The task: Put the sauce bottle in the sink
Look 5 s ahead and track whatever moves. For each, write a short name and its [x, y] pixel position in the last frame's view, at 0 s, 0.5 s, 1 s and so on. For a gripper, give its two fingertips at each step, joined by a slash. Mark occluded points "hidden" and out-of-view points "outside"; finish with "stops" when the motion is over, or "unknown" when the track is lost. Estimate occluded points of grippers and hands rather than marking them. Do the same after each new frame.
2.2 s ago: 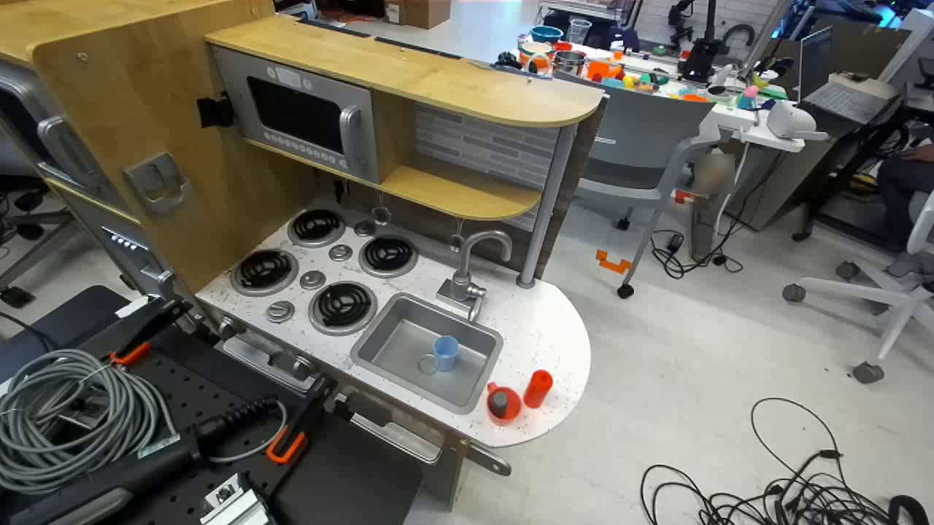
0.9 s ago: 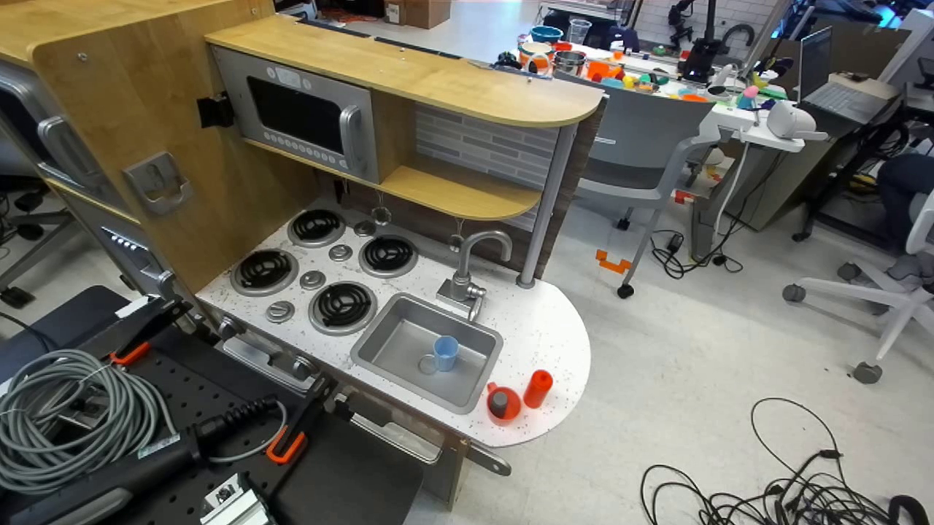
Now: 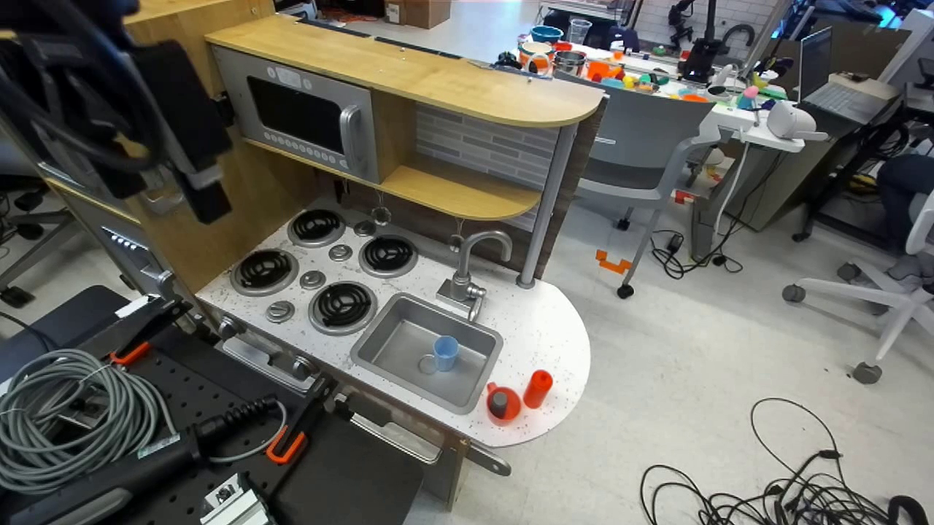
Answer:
gripper: [216, 215]/[139, 194] [364, 306]/[275, 282] [460, 392]/[373, 353] [539, 444]/[469, 372] [568, 449]/[528, 361] [555, 454]/[548, 377] [552, 428]/[555, 366] [558, 414]/[562, 358] [565, 409]/[565, 357] [549, 395]/[549, 349] [545, 392]/[545, 360]

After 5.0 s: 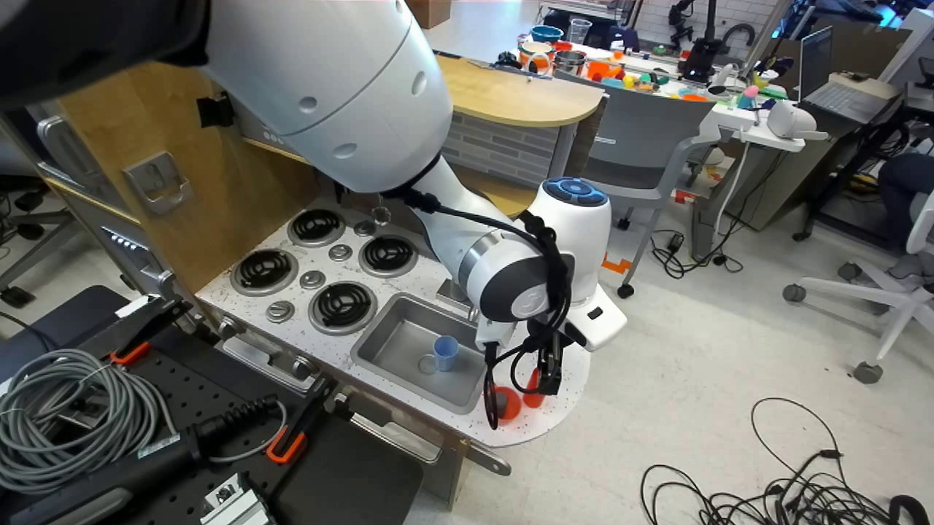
red sauce bottle: [539, 388] [537, 382] [517, 358] [473, 349] [423, 346] [390, 347] [388, 352] [399, 354] [408, 350] [404, 338] [406, 338]
gripper: [545, 392]/[545, 360] [547, 384]/[548, 366] [525, 355]/[524, 338] [499, 351]/[498, 334] [430, 337]/[425, 320] [397, 345]/[390, 330] [397, 343]/[388, 330] [418, 342]/[408, 330] [423, 342]/[413, 331] [416, 322]/[406, 312] [414, 331]/[404, 321]

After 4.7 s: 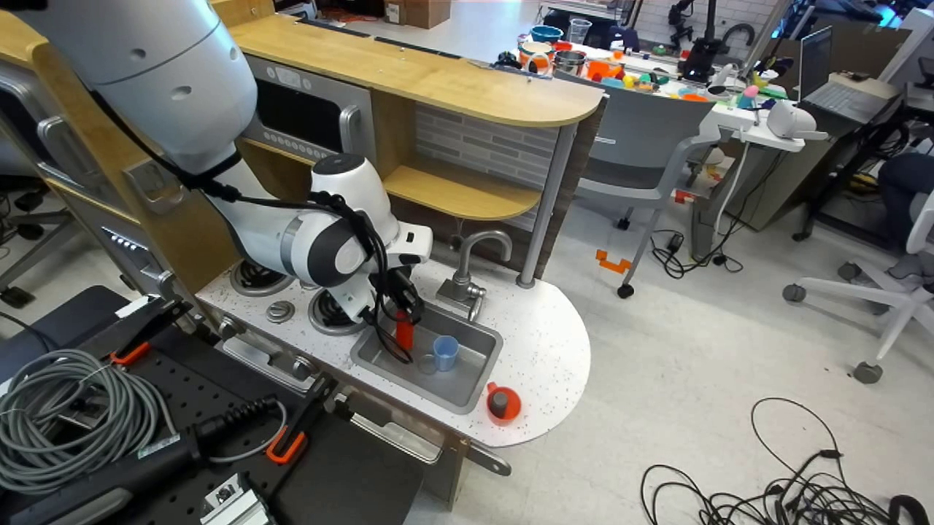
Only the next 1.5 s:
red sauce bottle: [404, 330] [407, 346] stops
gripper: [416, 319]/[406, 310] [418, 336]/[408, 326] [418, 342]/[400, 323] [412, 336]/[389, 309]

